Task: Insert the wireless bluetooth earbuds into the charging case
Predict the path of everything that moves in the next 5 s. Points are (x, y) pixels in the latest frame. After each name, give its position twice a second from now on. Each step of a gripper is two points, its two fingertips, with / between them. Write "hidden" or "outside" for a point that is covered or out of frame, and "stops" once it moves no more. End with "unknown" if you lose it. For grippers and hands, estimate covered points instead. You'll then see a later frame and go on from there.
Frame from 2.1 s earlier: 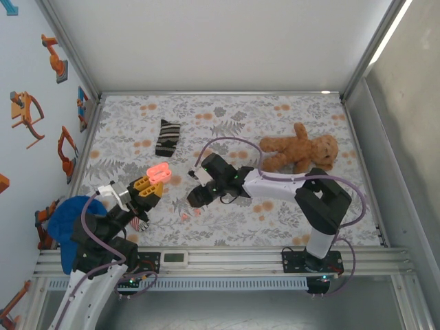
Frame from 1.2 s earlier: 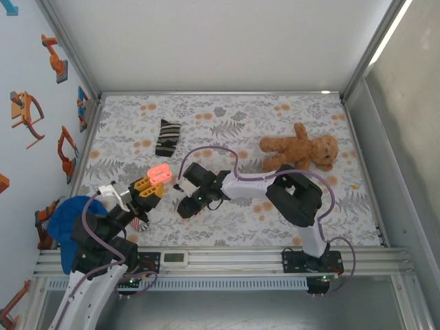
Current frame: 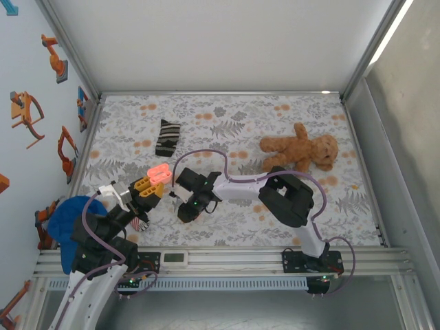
pink charging case: (159, 174) (159, 174) (159, 174) (158, 173) (161, 168) (163, 166) (171, 165) (178, 165) stops
pink earbud: hidden hidden hidden hidden hidden hidden (192, 162) (186, 161) (179, 163) (176, 166) (175, 168)
robot's left gripper: (156, 179)/(160, 183) (156, 179)/(160, 183) (156, 179)/(160, 183) (155, 177)/(159, 181) (158, 172)/(162, 176) (159, 171)/(163, 174) (168, 169)/(171, 173) (176, 170)/(179, 174) stops
robot's right gripper: (182, 219)/(185, 216) (182, 218)/(184, 216) (182, 214)/(185, 212) (188, 194)/(190, 192) (198, 175)/(200, 172) (205, 167)/(207, 165) (197, 165)/(198, 162) (188, 160)/(189, 157) (180, 163)/(181, 160) (179, 165)/(180, 162) (179, 168)/(180, 165)

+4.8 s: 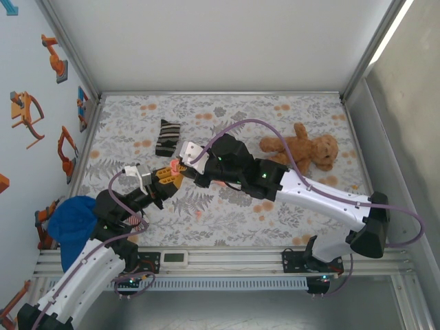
pink charging case: (179, 166) (180, 166) (179, 166) (179, 168) (174, 171) (170, 175) stops
pink earbud: (175, 167) (175, 169) (175, 170) (175, 171) (170, 175) (166, 179) stops
robot's left gripper: (178, 172)/(180, 176) (179, 173)/(181, 177) (178, 173)/(180, 177) (176, 173)/(179, 177) (172, 175)/(175, 179) (166, 178)/(169, 183) stops
robot's right gripper: (179, 166)/(180, 163) (178, 171)/(180, 165) (179, 172)/(182, 161) (185, 166)/(198, 143) (203, 160)/(224, 139) (210, 166)/(232, 153) (205, 185)/(221, 179) (200, 208)/(215, 201) (189, 211)/(203, 202) (193, 218)/(207, 207) (204, 220)/(217, 208)

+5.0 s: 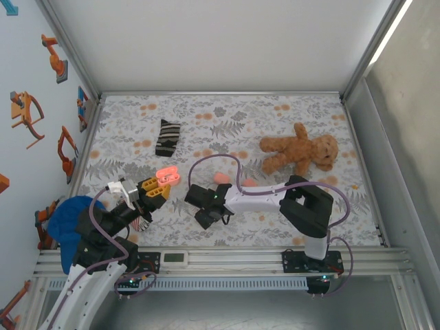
pink charging case: (168, 176) (168, 176) (168, 176) (168, 176) (168, 176) (168, 176) (168, 176) (169, 174) (172, 167) (174, 161) (176, 156)
pink earbud: (164, 180) (164, 180) (164, 180) (164, 180) (164, 180) (164, 180) (164, 180) (165, 178) (168, 170) (170, 164) (172, 159)
robot's left gripper: (164, 180)/(167, 185) (164, 180)/(167, 185) (164, 180)/(167, 184) (164, 180)/(167, 184) (164, 180)/(167, 184) (164, 180)/(167, 184) (164, 180)/(167, 184) (165, 179)/(168, 183) (168, 171)/(171, 175) (171, 165)/(174, 169) (174, 161)/(177, 165)
robot's right gripper: (204, 220)/(217, 208) (195, 213)/(207, 204) (193, 213)/(203, 206) (193, 213)/(201, 208) (194, 213)/(201, 209) (196, 213)/(201, 209) (200, 211)/(204, 208) (202, 194)/(206, 191) (207, 170)/(212, 167) (198, 149)/(202, 145) (182, 144)/(187, 140)

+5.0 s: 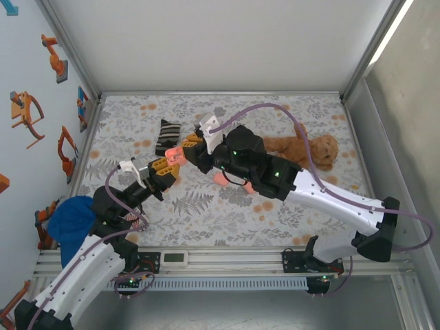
pink charging case: (176, 156) (175, 155) (175, 155) (175, 154) (176, 153) (177, 152) (175, 151) (173, 150) (174, 143) (182, 131) (191, 128)
pink earbud: (172, 159) (171, 159) (171, 158) (171, 158) (172, 156) (173, 155) (171, 154) (169, 154) (170, 146) (178, 134) (187, 130)
pink earbud: (182, 144) (180, 146) (179, 148) (178, 149) (178, 150) (178, 151) (179, 151) (177, 150) (179, 143) (187, 131) (195, 129)
robot's left gripper: (174, 161)/(177, 165) (174, 160)/(177, 164) (174, 160)/(177, 164) (174, 160)/(177, 164) (173, 158)/(176, 162) (175, 158)/(178, 161) (174, 157)/(177, 160) (172, 158)/(175, 162) (174, 150)/(177, 153) (180, 136)/(182, 139) (190, 135)/(191, 139)
robot's right gripper: (183, 144)/(187, 139) (181, 145)/(186, 141) (181, 148)/(185, 144) (180, 148)/(185, 145) (181, 149)/(185, 145) (180, 150)/(185, 146) (176, 151)/(189, 139) (186, 136)/(204, 122) (211, 139)/(230, 127) (227, 136)/(240, 128) (199, 139)/(208, 130)

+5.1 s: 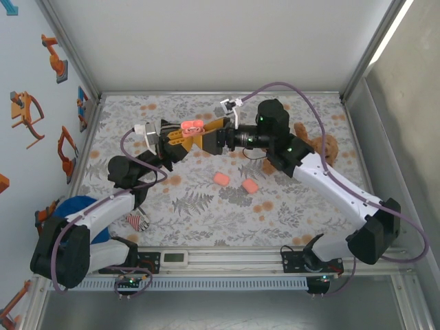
pink charging case: (192, 129) (193, 128) (197, 133) (191, 143) (190, 149) (190, 153) (191, 156) (191, 156) (196, 160) (206, 170) (215, 190)
robot's left gripper: (191, 136)/(192, 140) (192, 136)/(193, 140) (194, 137)/(195, 141) (190, 146)/(191, 151) (187, 157)/(187, 162) (188, 158)/(189, 163) (188, 158)/(189, 163) (189, 158)/(190, 163) (188, 153)/(192, 168) (162, 157)/(179, 178) (149, 165)/(171, 179)
robot's right gripper: (195, 139)/(203, 130) (192, 135)/(200, 125) (200, 141)/(207, 127) (215, 163)/(220, 134) (199, 164)/(201, 140) (195, 163)/(196, 144) (195, 164)/(196, 149) (194, 162)/(194, 154) (196, 163)/(196, 158) (208, 171)/(210, 167) (216, 192)/(219, 190)

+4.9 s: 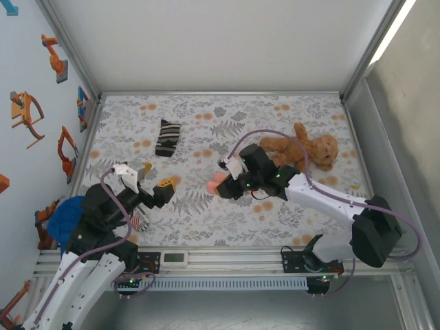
pink charging case: (215, 188) (214, 198) (212, 202) (213, 207) (212, 210) stops
robot's left gripper: (151, 164)/(172, 178) (137, 166)/(161, 178) (131, 167)/(156, 178) (132, 168)/(157, 178) (133, 168)/(158, 178) (133, 168)/(158, 178) (128, 165)/(155, 171) (119, 159)/(147, 160) (111, 163)/(138, 159) (122, 157)/(147, 156) (124, 158)/(148, 158)
robot's right gripper: (216, 190)/(218, 187) (215, 199)/(217, 197) (212, 203)/(215, 201) (213, 209)/(216, 207) (212, 209)/(217, 207) (217, 206)/(223, 203) (232, 178)/(242, 172) (262, 158)/(284, 151) (289, 157)/(314, 156) (298, 160)/(323, 163) (299, 154)/(322, 157)

